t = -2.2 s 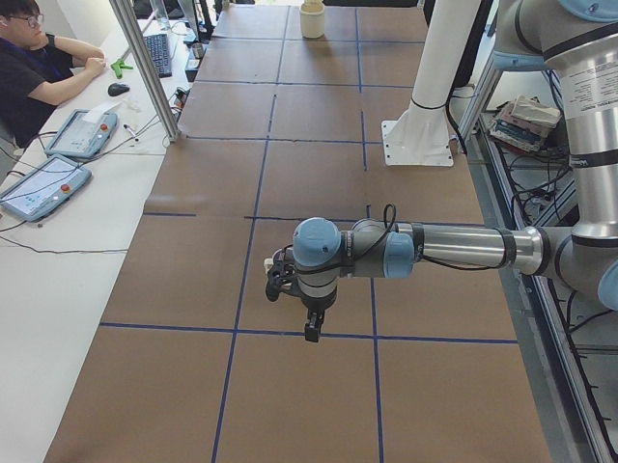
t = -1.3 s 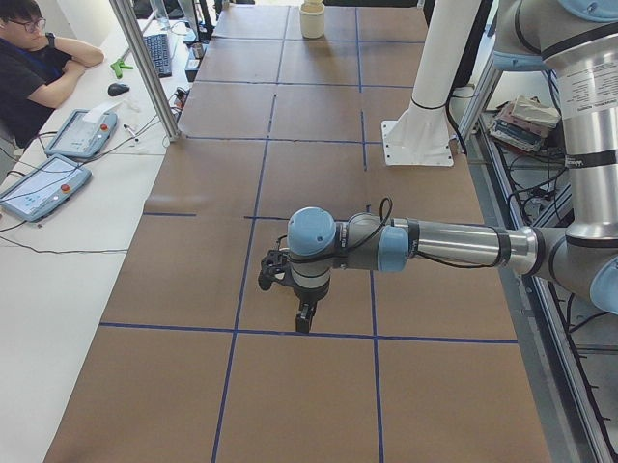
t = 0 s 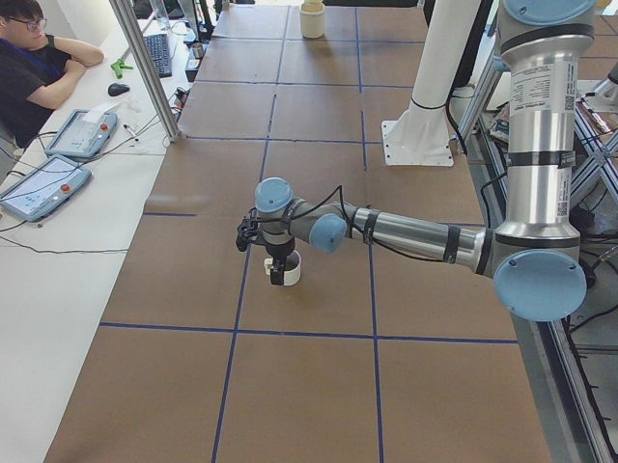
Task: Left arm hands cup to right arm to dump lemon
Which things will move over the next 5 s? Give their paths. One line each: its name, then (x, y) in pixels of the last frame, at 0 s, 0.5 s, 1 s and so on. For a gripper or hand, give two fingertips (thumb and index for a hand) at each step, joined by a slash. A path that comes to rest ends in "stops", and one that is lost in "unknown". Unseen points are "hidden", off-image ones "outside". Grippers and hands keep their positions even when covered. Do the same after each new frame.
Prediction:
white mug: (285, 268) (285, 268) (284, 267) (283, 262) (282, 234) (281, 201) (281, 170) (283, 146) (283, 135) (283, 125) (288, 116)
black computer mouse: (119, 89) (123, 88) (129, 87) (137, 86) stops
hand on the right: (71, 62)/(82, 64) (93, 74)/(102, 78) (110, 83)/(119, 88) (113, 84)/(125, 88) stops
robot's left gripper: (280, 283)/(286, 256) (281, 288)/(285, 263) (281, 283)/(284, 266) (282, 271)/(283, 270) (276, 254)/(277, 253) (271, 212)/(271, 211) (284, 173)/(284, 172) (288, 152)/(288, 151) (288, 138)/(287, 137) (290, 126)/(290, 125) (293, 119)/(293, 118)
robot's right gripper: (328, 9)/(325, 2) (328, 9)/(325, 2) (328, 9)/(325, 2) (328, 9)/(325, 2) (324, 8)/(319, 1) (310, 17)/(302, 11) (302, 36)/(289, 31) (295, 52)/(282, 47) (296, 83)/(282, 75) (307, 100)/(292, 89) (309, 103)/(295, 91)

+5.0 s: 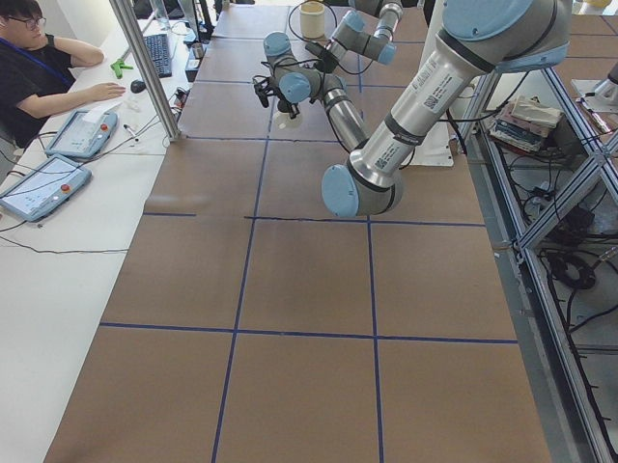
white mug: (289, 116) (293, 110) (297, 105) (301, 102) (302, 100) (302, 100) (302, 100) (302, 100) hidden hidden hidden
robot's left gripper: (293, 118)/(293, 118) (299, 112)/(299, 111) (302, 107)/(302, 107) (308, 103)/(308, 102) (310, 102)/(309, 101) (310, 101)/(310, 101) (311, 103)/(310, 100) (310, 103)/(301, 85) (300, 125)/(292, 104) (292, 155)/(293, 133) (288, 187)/(293, 166)
robot's right gripper: (310, 103)/(295, 91) (310, 103)/(296, 91) (311, 104)/(297, 92) (311, 104)/(297, 93) (311, 104)/(297, 93) (311, 104)/(297, 93) (310, 104)/(297, 93) (312, 106)/(299, 95) (311, 105)/(298, 95) (305, 101)/(294, 91) (294, 85)/(287, 75)

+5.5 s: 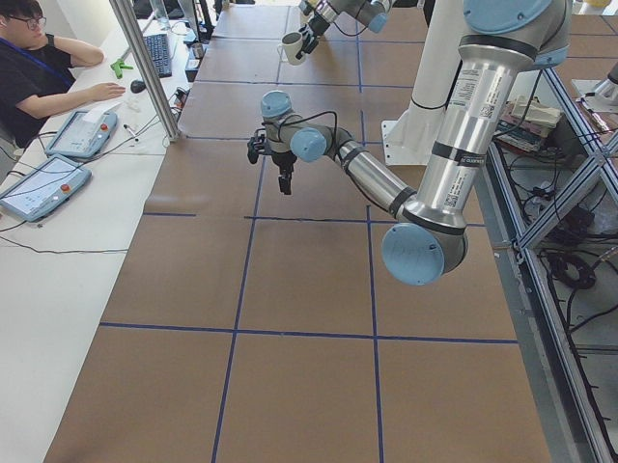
white mug: (294, 48) (302, 37) (311, 26) (314, 18) (314, 11) (315, 5) hidden hidden hidden hidden hidden
robot's left gripper: (288, 194)/(291, 173) (288, 193)/(290, 172) (291, 193)/(293, 173) (290, 192)/(294, 173) (290, 191)/(294, 172) (291, 191)/(294, 171) (291, 190)/(294, 170) (291, 188)/(294, 169) (291, 183)/(294, 164) stops
robot's right gripper: (297, 59)/(293, 50) (307, 41)/(303, 34) (316, 35)/(311, 31) (324, 24)/(320, 25) (321, 11)/(320, 19) (316, 1)/(317, 15) outside/(312, 6) outside outside outside outside

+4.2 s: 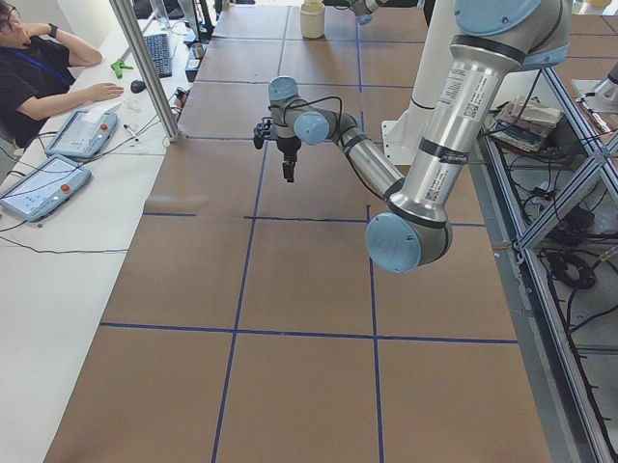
robot's left gripper: (291, 182)/(294, 163) (291, 182)/(294, 163) (291, 182)/(294, 163) (291, 181)/(294, 162) (291, 180)/(294, 161) (291, 181)/(294, 162) (291, 180)/(294, 161) (291, 179)/(295, 160) (292, 175)/(296, 155) (293, 168)/(297, 148) (294, 163)/(299, 144)
robot's right gripper: outside outside outside outside outside outside outside/(310, 0) outside outside (291, 20)/(286, 17) (283, 60)/(274, 54)

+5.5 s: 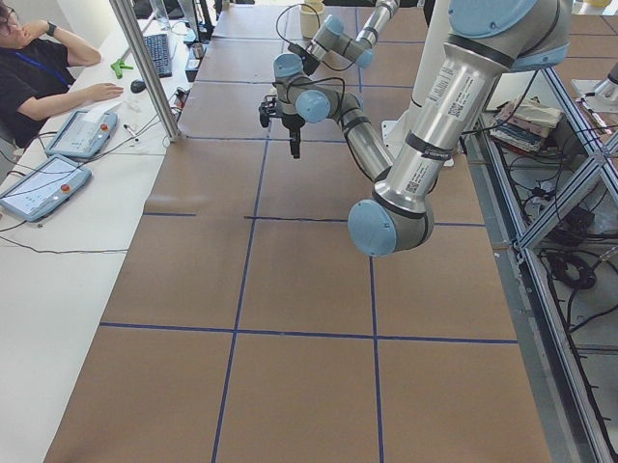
robot's left gripper: (297, 159)/(297, 140) (299, 137)/(292, 119) (299, 124)/(292, 106) (302, 118)/(295, 100) (306, 117)/(299, 102) (304, 118)/(298, 104) (303, 118)/(298, 105) (302, 114)/(301, 110) stops
robot's right gripper: (291, 99)/(282, 89) (300, 113)/(291, 101) (302, 115)/(292, 104) (301, 116)/(291, 104) (301, 116)/(291, 105) (302, 117)/(292, 105) (303, 117)/(293, 105) (303, 117)/(293, 105) (303, 118)/(293, 106) stops

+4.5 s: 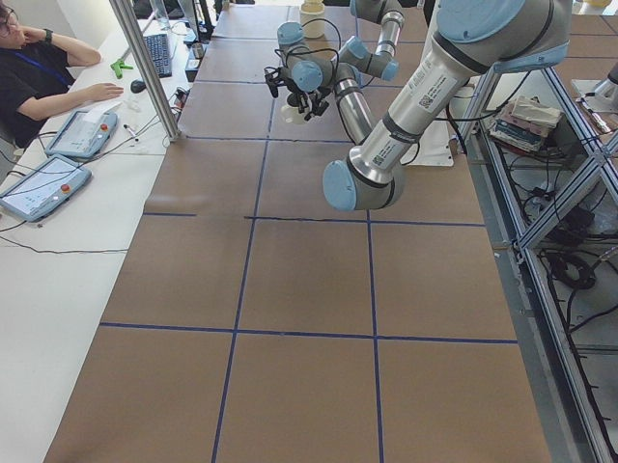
white mug: (295, 112) (295, 112) (295, 113) (294, 114) (283, 129) (273, 147) (283, 182) (288, 211) (292, 236) (293, 248) (292, 252)
robot's left gripper: (302, 113)/(301, 112) (302, 113)/(301, 112) (302, 114)/(301, 113) (301, 115)/(301, 114) (290, 120)/(289, 119) (275, 148)/(275, 148) (281, 184)/(281, 183) (290, 220)/(290, 219) (292, 243)/(293, 242) (290, 258)/(290, 257) (285, 263)/(287, 256)
robot's right gripper: (305, 119)/(294, 106) (306, 121)/(295, 107) (307, 121)/(295, 107) (307, 121)/(295, 107) (307, 121)/(296, 108) (307, 120)/(296, 107) (300, 116)/(289, 102) (285, 98)/(277, 86) (279, 72)/(272, 62) (276, 40)/(268, 31) (283, 23)/(276, 15)

